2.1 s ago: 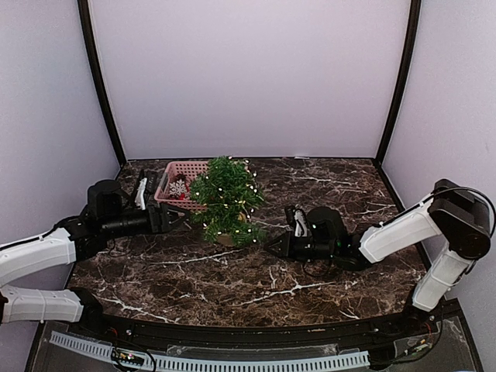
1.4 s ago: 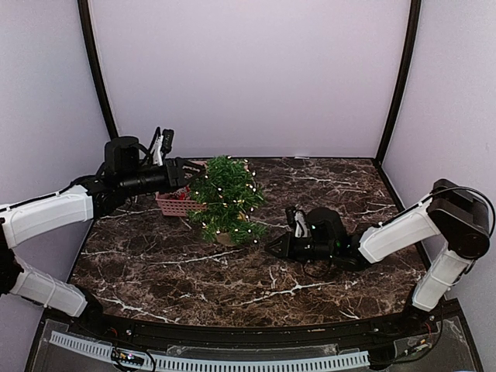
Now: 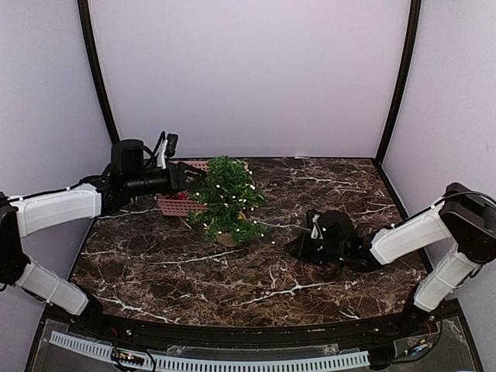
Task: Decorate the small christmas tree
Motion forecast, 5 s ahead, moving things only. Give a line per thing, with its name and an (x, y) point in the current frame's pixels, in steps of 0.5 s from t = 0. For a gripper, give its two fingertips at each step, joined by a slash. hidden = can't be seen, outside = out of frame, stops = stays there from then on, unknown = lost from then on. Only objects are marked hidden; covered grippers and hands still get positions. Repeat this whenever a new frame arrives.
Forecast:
robot's left gripper: (199, 178)/(205, 174) (178, 166)/(189, 162) (174, 215)/(185, 210) (195, 240)/(206, 234) (206, 239)/(212, 235) (208, 235)/(210, 234) (208, 234)/(208, 234) (206, 237)/(206, 237) (207, 231)/(208, 231) (205, 234)/(205, 234) (202, 237)/(203, 236)
robot's right gripper: (286, 247)/(286, 247) (288, 248)/(289, 248) (287, 239)/(287, 239) (286, 216)/(286, 216) (286, 226)/(286, 227) (275, 246)/(275, 247) (272, 244)/(272, 245) (268, 213)/(268, 213) (261, 207)/(261, 207) (267, 198)/(268, 198) (263, 188)/(263, 188)

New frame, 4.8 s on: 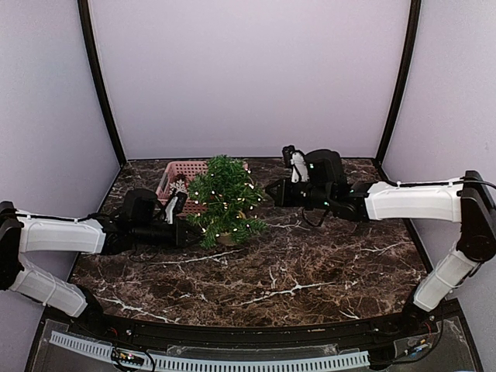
robot's left gripper: (203, 237)/(203, 237) (200, 236)/(201, 236) (197, 233)/(198, 233) (197, 232)/(197, 232) (200, 227)/(201, 227) (201, 227)/(203, 227) (183, 217)/(196, 214) (173, 237)/(185, 229) (191, 235)/(201, 228) (205, 226)/(214, 220) (216, 222)/(222, 219)
robot's right gripper: (267, 190)/(267, 190) (263, 187)/(263, 187) (261, 188)/(261, 188) (263, 198)/(263, 198) (256, 203)/(256, 203) (253, 206)/(254, 207) (262, 209)/(272, 213) (266, 216)/(278, 223) (246, 220)/(258, 227) (242, 222)/(251, 228) (242, 220)/(248, 224)

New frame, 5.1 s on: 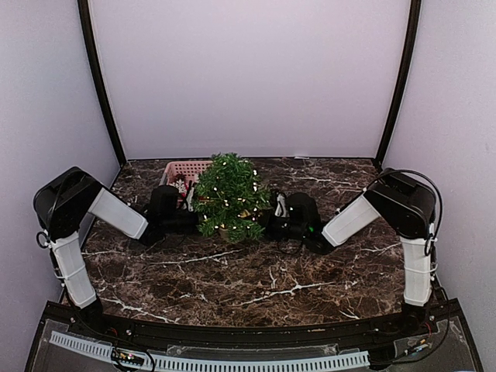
small green christmas tree: (231, 198) (255, 211) (263, 212) (263, 210) (249, 211) stops
string of fairy lights: (233, 198) (255, 210) (263, 212) (262, 212) (249, 211) stops
pink plastic basket: (201, 188) (201, 188) (201, 188) (201, 188) (201, 188) (201, 188) (201, 188) (201, 188) (201, 188) (201, 188) (185, 196)
white ball ornament: (200, 178) (200, 178) (200, 178) (200, 178) (200, 178) (200, 178) (200, 178) (200, 178) (200, 178) (200, 178) (183, 186)
robot's left gripper: (219, 221)/(225, 219) (240, 227)/(245, 225) (246, 230)/(253, 229) (240, 230)/(251, 227) (219, 230)/(234, 227) (214, 225)/(225, 222) (176, 208)/(190, 203) (156, 173)/(171, 169) (161, 171)/(173, 168) (167, 170)/(173, 169) (159, 176)/(162, 175)
robot's right gripper: (244, 221)/(249, 225) (266, 232)/(271, 236) (275, 234)/(281, 238) (278, 232)/(286, 238) (288, 232)/(299, 240) (289, 231)/(301, 239) (298, 221)/(311, 229) (304, 218)/(318, 225) (312, 213)/(328, 221) (322, 207)/(337, 216) (326, 209)/(342, 219)

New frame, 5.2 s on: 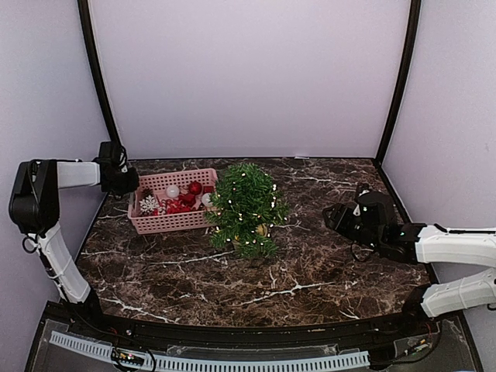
pink plastic basket: (175, 202) (167, 228) (166, 230) (166, 230) (166, 230) (166, 230) (166, 230) (167, 229) (170, 226) stops
white ball ornament: (173, 191) (159, 217) (158, 219) hidden hidden hidden (158, 219) (160, 218) (163, 215) (167, 212) (167, 212)
robot's left gripper: (136, 187)/(139, 186) (118, 219)/(121, 217) (101, 220)/(117, 207) (140, 202)/(158, 196) (166, 219)/(180, 214) (175, 210)/(189, 206) (146, 212)/(164, 207) (142, 233)/(155, 229) (148, 224)/(154, 222) (145, 221)/(156, 218) (137, 215)/(151, 212)
robot's right gripper: (324, 210)/(340, 219) (319, 209)/(335, 217) (321, 207)/(337, 215) (328, 200)/(345, 210) (328, 202)/(346, 213) (329, 202)/(347, 213) (330, 204)/(349, 215) (330, 200)/(350, 211) (331, 199)/(350, 210) (328, 201)/(348, 212) (328, 196)/(348, 207)

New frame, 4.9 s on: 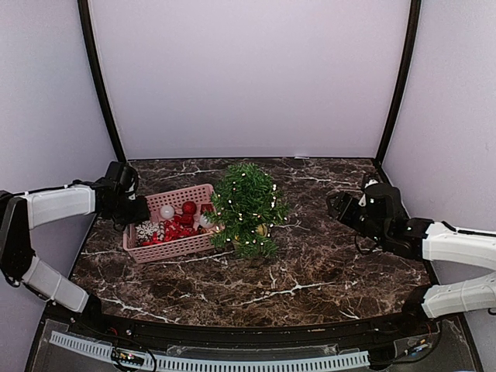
white ball ornament: (167, 212) (167, 212) (167, 212) hidden hidden (153, 189) (169, 165) (197, 162) (221, 160) stops
robot's left gripper: (136, 217)/(150, 214) (141, 210)/(154, 208) (157, 212)/(174, 210) (161, 212)/(175, 210) (147, 192)/(162, 189) (153, 189)/(162, 189) (174, 162)/(175, 166) (224, 163)/(225, 169) (226, 157)/(226, 163) stops
robot's right gripper: (328, 197)/(348, 208) (328, 199)/(348, 210) (327, 198)/(349, 210) (328, 199)/(349, 211) (331, 198)/(351, 209) (319, 180)/(332, 184) (257, 184)/(267, 180) (246, 184)/(248, 179) (251, 178)/(251, 176) (254, 173)/(255, 172) (253, 172)/(253, 171)

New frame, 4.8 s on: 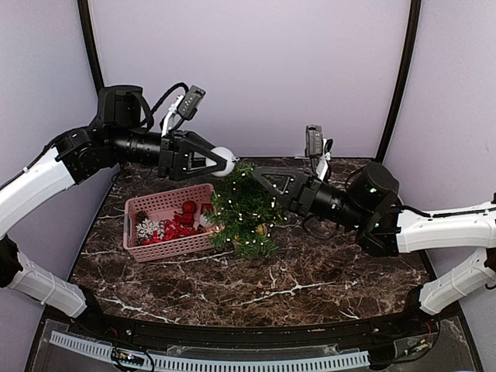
white ball ornament: (221, 161) (220, 164) (215, 179) (209, 198) (211, 207) (210, 210) (210, 211) (212, 217) (214, 223) stops
robot's left gripper: (226, 159)/(225, 165) (226, 160)/(224, 167) (217, 169)/(220, 177) (210, 195)/(218, 202) (211, 207)/(220, 213) (210, 208)/(218, 212) (212, 208)/(219, 212) (213, 210)/(221, 214) (214, 222)/(222, 225) stops
robot's right gripper: (254, 173)/(254, 172) (249, 173)/(249, 173) (252, 175)/(252, 175) (242, 194)/(242, 193) (241, 204)/(241, 204) (241, 209)/(242, 209) (241, 214)/(241, 214) (239, 213)/(240, 213) (241, 217)/(241, 217) (241, 226)/(241, 226) (244, 226)/(244, 226)

